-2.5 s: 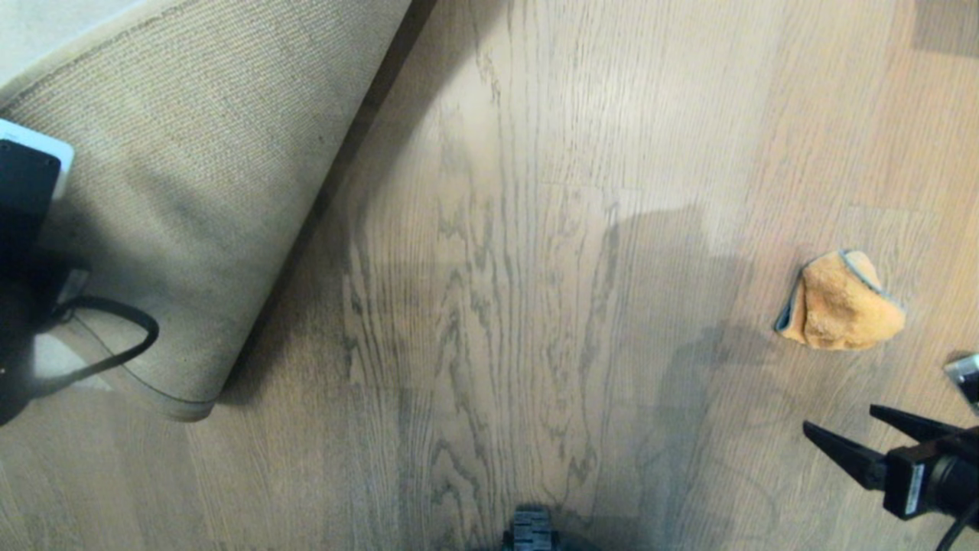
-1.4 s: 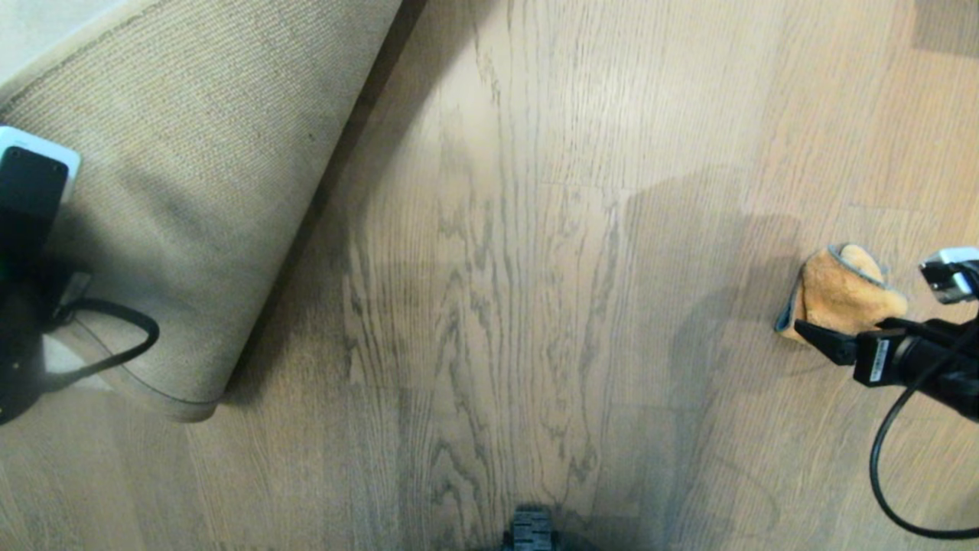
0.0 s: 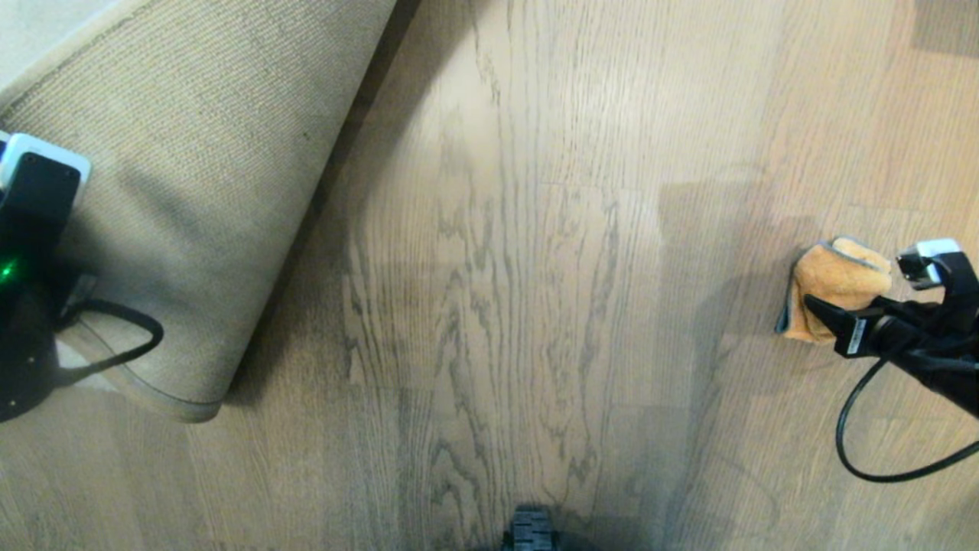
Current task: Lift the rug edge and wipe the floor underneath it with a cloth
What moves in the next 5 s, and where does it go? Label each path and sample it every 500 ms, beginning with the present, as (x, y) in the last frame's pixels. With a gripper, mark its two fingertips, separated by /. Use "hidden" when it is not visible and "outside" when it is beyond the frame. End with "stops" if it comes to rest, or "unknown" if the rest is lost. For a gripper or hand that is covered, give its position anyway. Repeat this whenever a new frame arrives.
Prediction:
orange and grey cloth: (835, 291) (829, 292) (813, 280) (758, 278) (680, 287) (608, 300) (544, 318) (506, 332) (450, 347) (434, 322) (451, 278)
robot's left gripper: (1, 249)/(14, 252) (1, 249)/(14, 252) (1, 248)/(14, 251) outside/(11, 251) outside/(0, 252) outside outside outside outside outside/(7, 268) outside/(12, 270)
robot's right gripper: (809, 298)/(853, 294) (825, 300)/(831, 299) (824, 289)/(831, 288) (779, 284)/(785, 283) (697, 296)/(702, 292) (599, 321)/(604, 316) (535, 338)/(540, 333) (502, 347)/(507, 343) (441, 363)/(447, 359) (421, 336)/(427, 333) (453, 280)/(459, 279)

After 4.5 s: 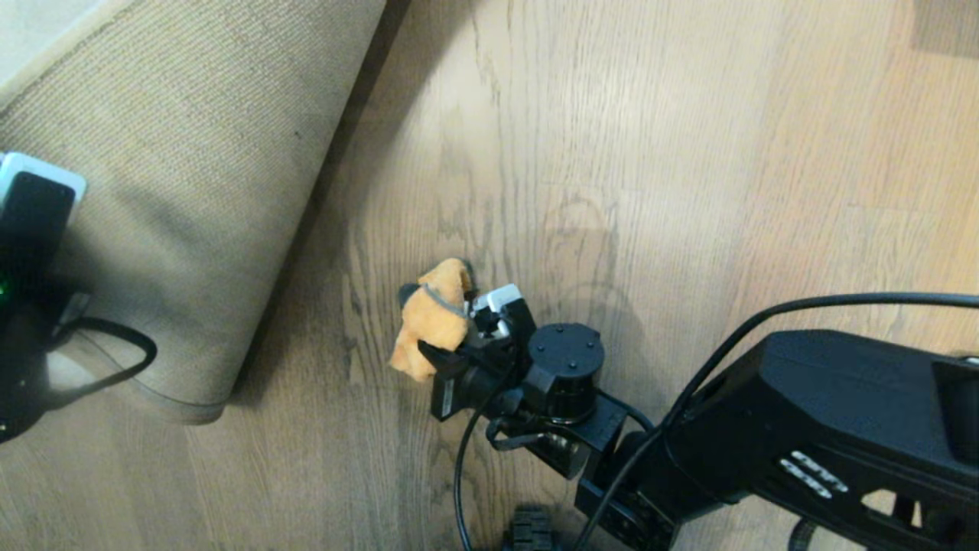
orange and grey cloth: (433, 320) (452, 275) (481, 206) (509, 155) (508, 212) (491, 358) (496, 427) (510, 363) (545, 257) (587, 153) (567, 174)
robot's left gripper: outside/(8, 268) outside/(12, 270) outside/(12, 269) (0, 267)/(13, 270) (1, 266)/(14, 269) (3, 267)/(16, 270) (9, 268)/(22, 271) stops
robot's right gripper: (422, 335)/(428, 333) (456, 276)/(462, 275) (511, 203)/(517, 203) (554, 152)/(559, 152) (528, 210)/(533, 210) (484, 357)/(490, 354) (485, 464)/(491, 459) (498, 380)/(504, 378) (548, 253)/(553, 254) (605, 148)/(610, 150) (564, 164)/(569, 165)

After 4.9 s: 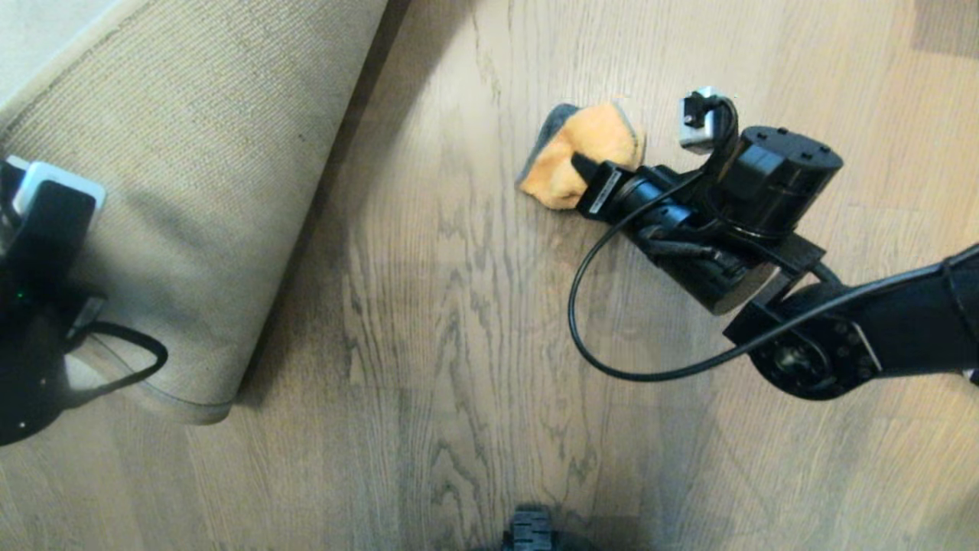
orange and grey cloth: (580, 156) (489, 290) (433, 406) (452, 413) (487, 358) (515, 313) (543, 268) (626, 234) (708, 200) (808, 172) (917, 173)
robot's left gripper: (11, 271)/(23, 274) (11, 275)/(24, 278) (17, 285)/(29, 288) (22, 285)/(34, 288) (26, 281)/(38, 284) (18, 281)/(31, 284) (17, 283)/(29, 286) (17, 282)/(29, 285) (16, 280)/(29, 283) (22, 281)/(35, 284) (28, 282)/(40, 285)
robot's right gripper: (576, 154)/(582, 155) (478, 293)/(485, 293) (421, 419)/(428, 417) (437, 440)/(444, 437) (483, 370)/(489, 369) (499, 336)/(505, 335) (556, 265)/(561, 266) (610, 203)/(616, 204) (695, 184)/(702, 185) (811, 178)/(818, 178) (945, 173)/(954, 172)

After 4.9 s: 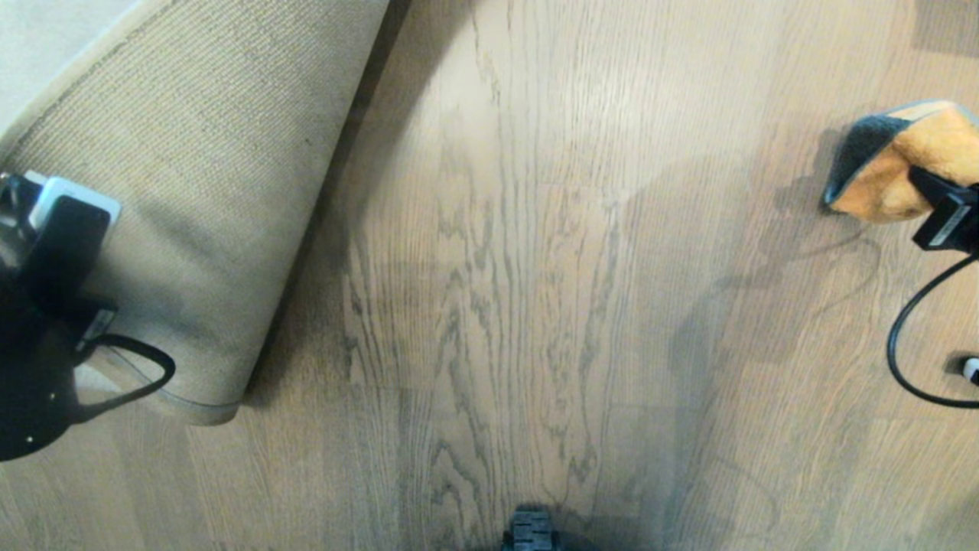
orange and grey cloth: (906, 161) (942, 208) (948, 255) (933, 286) (903, 282) (874, 279) (860, 277) stops
robot's left gripper: (26, 281)/(38, 284) (31, 280)/(43, 283) (35, 281)/(47, 284) (37, 281)/(48, 284) (37, 280)/(48, 284) (40, 280)/(51, 284) (44, 280)/(56, 283) (47, 265)/(58, 268) (55, 259)/(67, 262) (63, 255)/(74, 258) (64, 253)/(75, 257)
robot's right gripper: (919, 169)/(928, 168) (973, 221)/outside (977, 267)/outside (969, 300)/(977, 300) (946, 309)/outside (924, 313)/outside (918, 316)/outside (959, 318)/(963, 318) (963, 393)/(965, 393) outside outside

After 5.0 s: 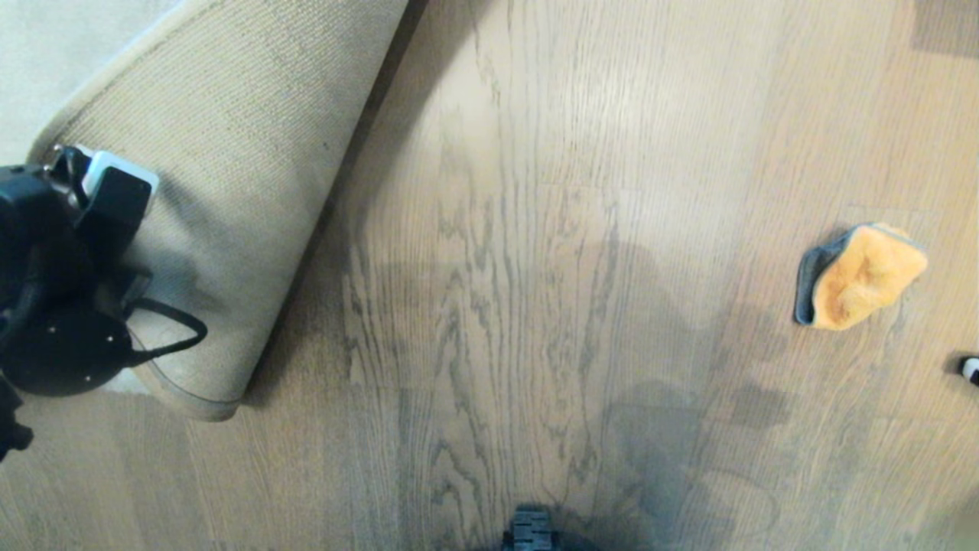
robot's left gripper: (64, 253)/(75, 257) (71, 255)/(82, 258) (70, 249)/(81, 252) (67, 247)/(78, 250) (66, 246)/(77, 249) (63, 239)/(74, 243) (78, 239)/(89, 242) (80, 236)/(91, 239) (79, 234)/(90, 237) (93, 235)/(103, 238) (95, 231)/(106, 235)

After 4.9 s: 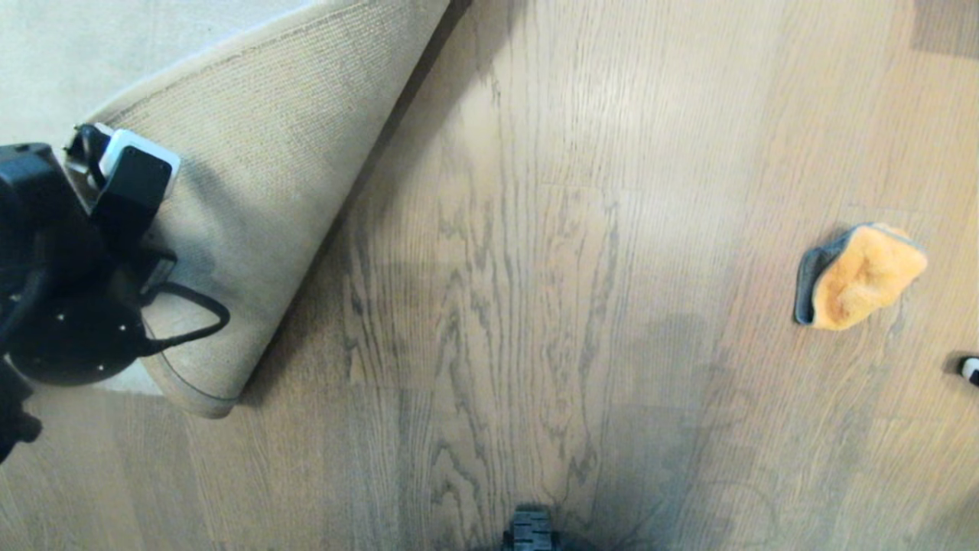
light grey rug with beige backing: (184, 175) (188, 173) (190, 172) (192, 172) (193, 171) (194, 170) (204, 166) (216, 164) (222, 164) stops
robot's left gripper: (93, 232)/(104, 236) (107, 226)/(118, 229) (105, 230)/(117, 233) (118, 225)/(129, 228) (121, 227)/(132, 230) (106, 216)/(118, 219) (66, 196)/(153, 219) (86, 166)/(206, 199) (113, 145)/(242, 184) (103, 131)/(243, 171) (87, 96)/(240, 136)

